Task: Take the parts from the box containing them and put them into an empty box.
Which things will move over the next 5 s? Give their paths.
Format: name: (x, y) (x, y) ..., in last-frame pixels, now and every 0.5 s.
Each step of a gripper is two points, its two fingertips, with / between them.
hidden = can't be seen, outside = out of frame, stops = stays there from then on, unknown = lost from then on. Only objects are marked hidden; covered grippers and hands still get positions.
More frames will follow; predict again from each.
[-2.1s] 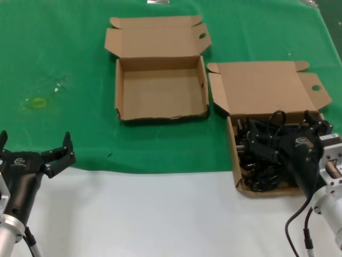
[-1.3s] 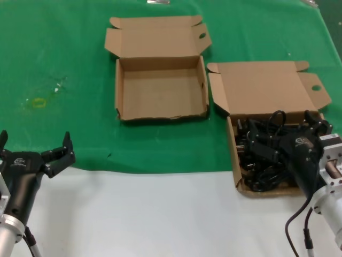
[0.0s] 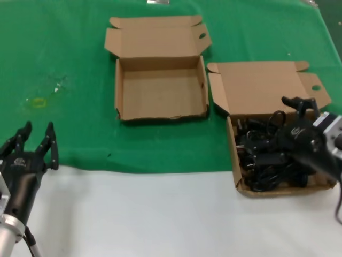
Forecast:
bundled black power cord: (276, 137) (276, 137) (276, 137) (276, 137) (276, 137) (276, 138) (275, 136) (270, 125) (262, 111) (258, 103) (244, 96)
robot's left gripper: (24, 129)/(49, 128) (33, 127)/(40, 127) stops
robot's right gripper: (245, 139)/(283, 101) (273, 167)/(283, 113) (293, 169)/(283, 117) (291, 164)/(281, 115) (291, 161)/(283, 124) (288, 157)/(283, 135) (286, 147)/(284, 138) (281, 129)/(280, 121) (259, 115)/(259, 107) (264, 107)/(263, 100) (249, 101)/(248, 93)

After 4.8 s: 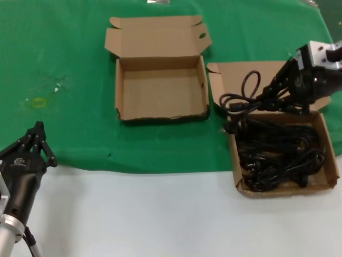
bundled black power cord: (258, 103) (223, 84) (198, 81) (173, 78) (167, 81) (166, 86) (166, 89) stops
robot's left gripper: (35, 127)/(39, 127) (35, 127)/(39, 127) (35, 127)/(39, 127) (35, 127)/(39, 127) (35, 127)/(39, 127) (35, 127)/(39, 127) (35, 127)/(39, 127) (35, 127)/(39, 127) (30, 128)/(43, 127) (18, 130)/(53, 129) (8, 134)/(61, 132)
robot's right gripper: (262, 107)/(260, 99) (228, 89)/(228, 82) (195, 86)/(194, 78) (173, 82)/(172, 75) (167, 78)/(168, 71) (165, 81)/(165, 73) (165, 81)/(166, 69) (166, 89)/(168, 62) (157, 110)/(168, 71) (158, 123)/(182, 83) (176, 126)/(211, 95)

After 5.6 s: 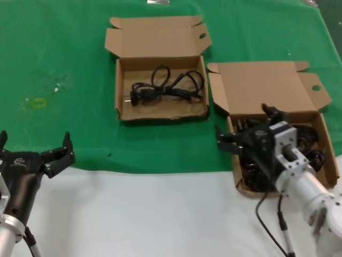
robot's right gripper: (218, 127)/(263, 107) (256, 125)/(308, 114) stops

